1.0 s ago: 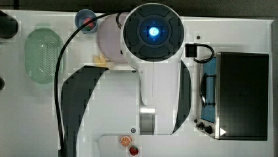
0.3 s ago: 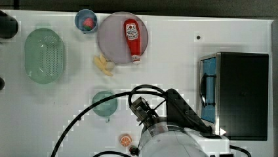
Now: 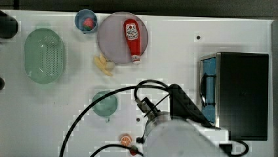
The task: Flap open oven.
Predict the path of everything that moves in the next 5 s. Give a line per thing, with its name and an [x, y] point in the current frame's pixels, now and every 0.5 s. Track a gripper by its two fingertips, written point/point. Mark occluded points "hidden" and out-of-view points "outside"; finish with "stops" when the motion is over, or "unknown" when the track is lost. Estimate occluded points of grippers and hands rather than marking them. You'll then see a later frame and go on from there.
blue oven door with black handle: [208, 89] [208, 89] [208, 89] [208, 89] [208, 89] [208, 89] [208, 89] [206, 89] [197, 89] [189, 89] [184, 89]
gripper: [163, 123]/[152, 109] [167, 117]/[162, 109] [192, 107]/[185, 102] [214, 94]/[206, 92] [222, 96]/[214, 95] [217, 96]/[209, 95] [214, 93]/[206, 92] [207, 90]/[200, 90] [193, 88]/[186, 88] [177, 90]/[171, 90] [169, 93]/[164, 93]

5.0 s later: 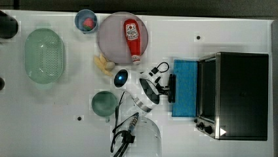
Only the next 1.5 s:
gripper: [169, 92]/[164, 93] [167, 92]/[162, 92] [153, 78]/[147, 75] [158, 67]/[153, 62]

